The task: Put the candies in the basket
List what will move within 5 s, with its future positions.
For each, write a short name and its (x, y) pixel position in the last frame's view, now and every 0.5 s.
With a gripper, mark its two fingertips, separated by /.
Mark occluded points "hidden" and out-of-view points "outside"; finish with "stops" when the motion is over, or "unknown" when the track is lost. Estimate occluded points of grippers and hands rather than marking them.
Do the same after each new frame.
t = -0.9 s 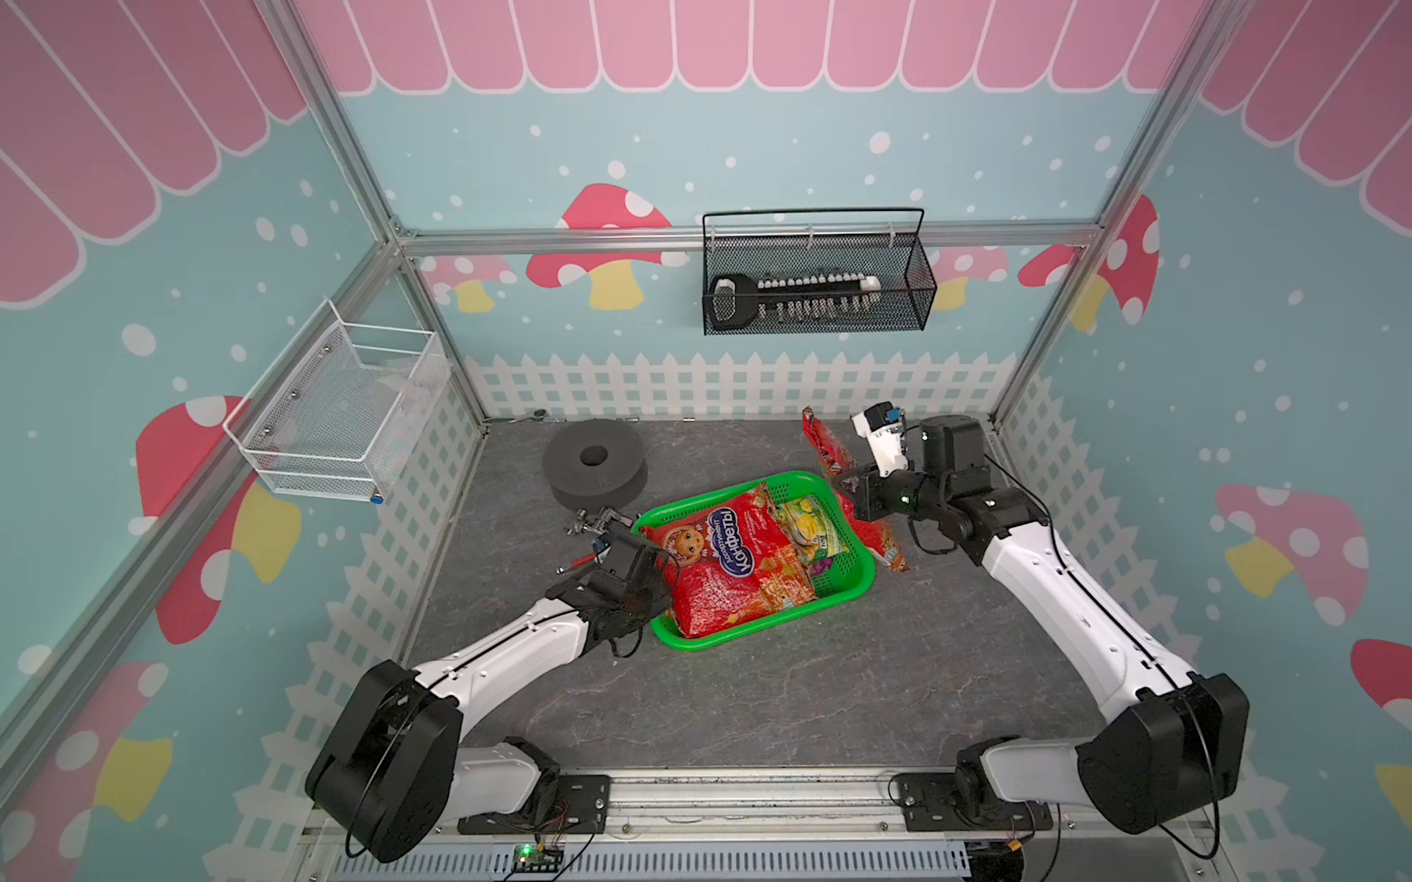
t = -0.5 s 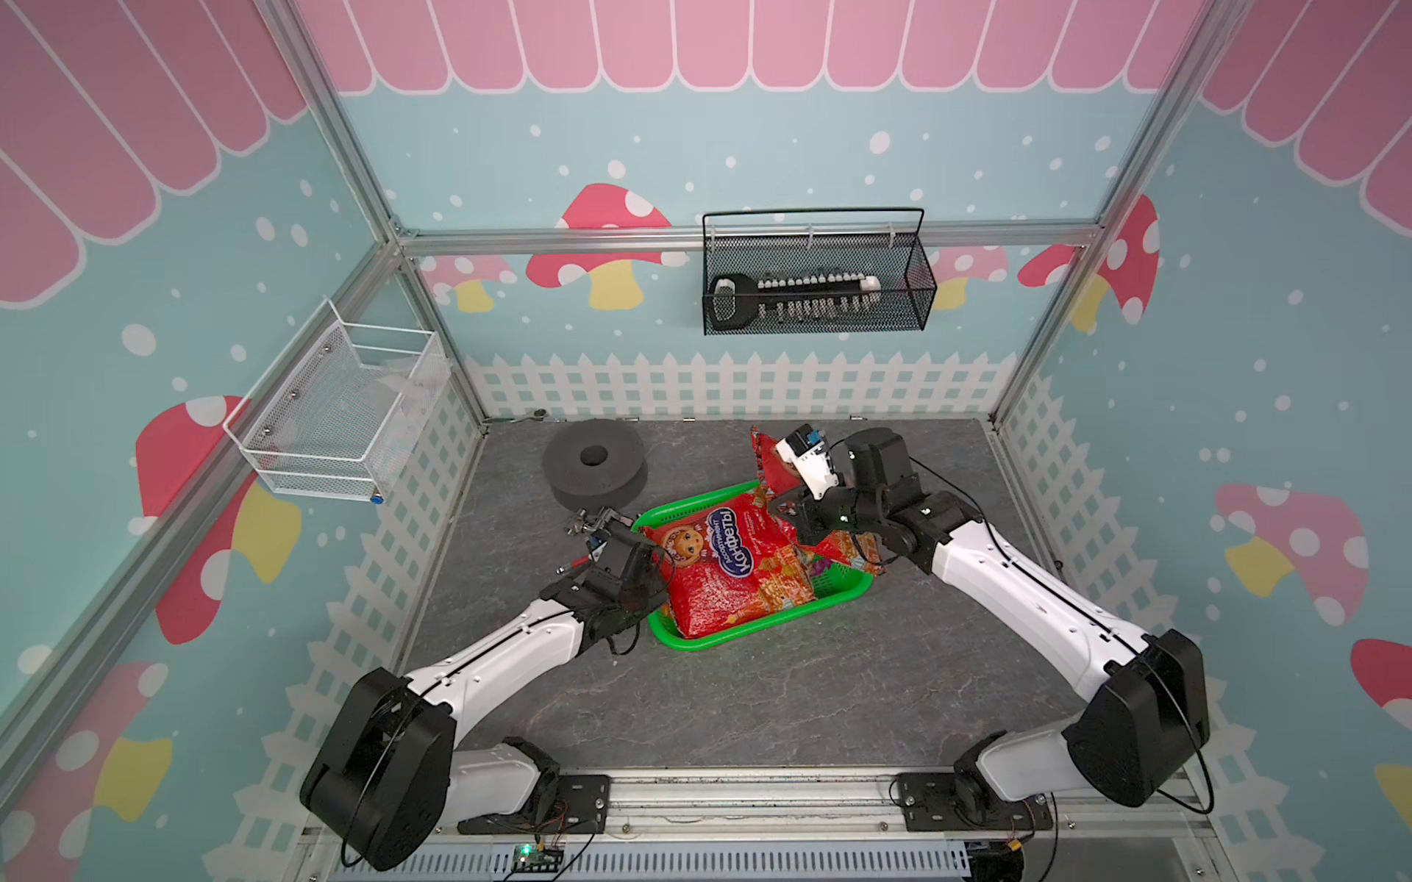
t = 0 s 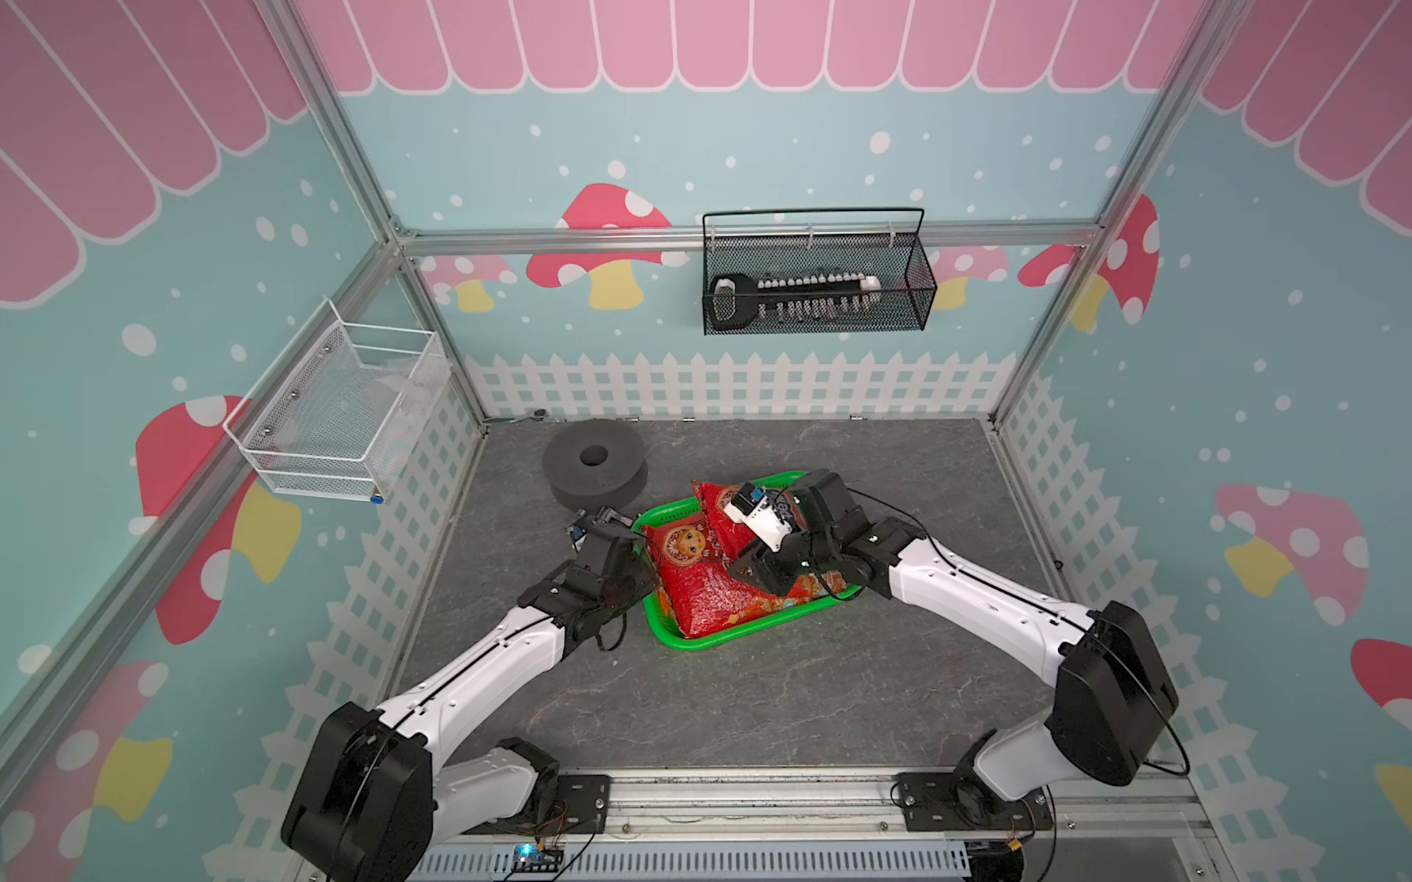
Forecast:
robot's left gripper: (632, 581)/(648, 570) (619, 528)/(640, 516) (659, 507)/(678, 500) (708, 498)/(725, 494) (725, 516)/(737, 515) (721, 537)/(730, 537) (702, 539)/(712, 537) (619, 498)/(649, 486) (575, 500)/(631, 505) (551, 518)/(604, 519) (563, 522)/(615, 527)
robot's right gripper: (729, 572)/(741, 557) (715, 537)/(730, 518) (721, 581)/(726, 577) (742, 579)/(747, 576) (775, 556)/(783, 551) (750, 519)/(761, 511) (738, 558)/(747, 555) (755, 500)/(775, 483) (884, 485)/(951, 474) (920, 533)/(980, 534) (902, 534)/(958, 528)

